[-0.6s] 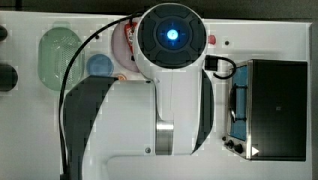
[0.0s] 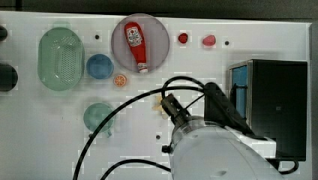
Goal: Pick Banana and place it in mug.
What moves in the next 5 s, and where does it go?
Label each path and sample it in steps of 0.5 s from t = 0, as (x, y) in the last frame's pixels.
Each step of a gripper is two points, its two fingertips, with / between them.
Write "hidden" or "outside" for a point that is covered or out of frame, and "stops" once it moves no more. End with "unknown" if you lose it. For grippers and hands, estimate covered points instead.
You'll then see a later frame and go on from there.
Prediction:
peeled yellow toy banana: (162, 106) hidden hidden hidden (162, 106) hidden hidden (174, 108) (182, 107) hidden (88, 123)
gripper: (198, 138)/(174, 106) (183, 111)/(162, 92) (178, 121)/(156, 114) (183, 110)/(162, 107) (181, 112)/(162, 109) (172, 107)/(161, 106) (177, 102)/(168, 101) (186, 108)/(174, 106) (197, 115)/(182, 111) (133, 118)/(119, 115) (86, 117)/(74, 113)

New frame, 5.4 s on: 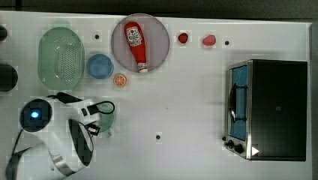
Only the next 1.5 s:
gripper: (93, 128)/(82, 123) (100, 127)/(89, 121) (104, 123)/(85, 112) (114, 120)/(93, 106)

